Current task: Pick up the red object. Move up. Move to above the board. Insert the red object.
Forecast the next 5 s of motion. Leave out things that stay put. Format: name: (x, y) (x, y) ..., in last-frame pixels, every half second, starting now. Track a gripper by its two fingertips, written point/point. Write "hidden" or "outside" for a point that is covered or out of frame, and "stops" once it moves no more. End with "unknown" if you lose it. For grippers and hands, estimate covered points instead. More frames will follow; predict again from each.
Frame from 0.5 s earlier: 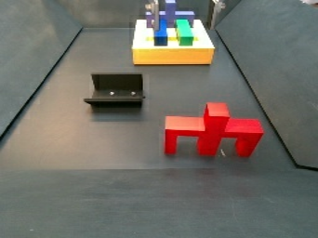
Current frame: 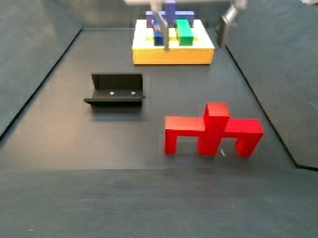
red three-legged block: (213, 130) (213, 130) (213, 130) (213, 130) (215, 130) (218, 130) (220, 129) (223, 125) (226, 111) (246, 53) (231, 8)
gripper: (167, 49)/(218, 46) (181, 84)/(236, 82) (183, 108)/(235, 107) (194, 117)/(247, 117) (193, 116)/(245, 116) (203, 112)/(227, 112) (205, 109)/(228, 109) (209, 111)/(233, 112) (211, 98)/(235, 98) (233, 26)/(267, 26) outside

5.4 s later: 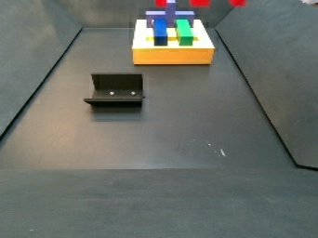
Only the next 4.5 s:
red three-legged block: (203, 0) hidden hidden (176, 0) (176, 4) (177, 10) (175, 13) (174, 19) (174, 24) (172, 27)
gripper: outside outside outside outside outside outside outside (167, 1)/(181, 1) (167, 8)/(180, 7) (165, 9)/(178, 8)

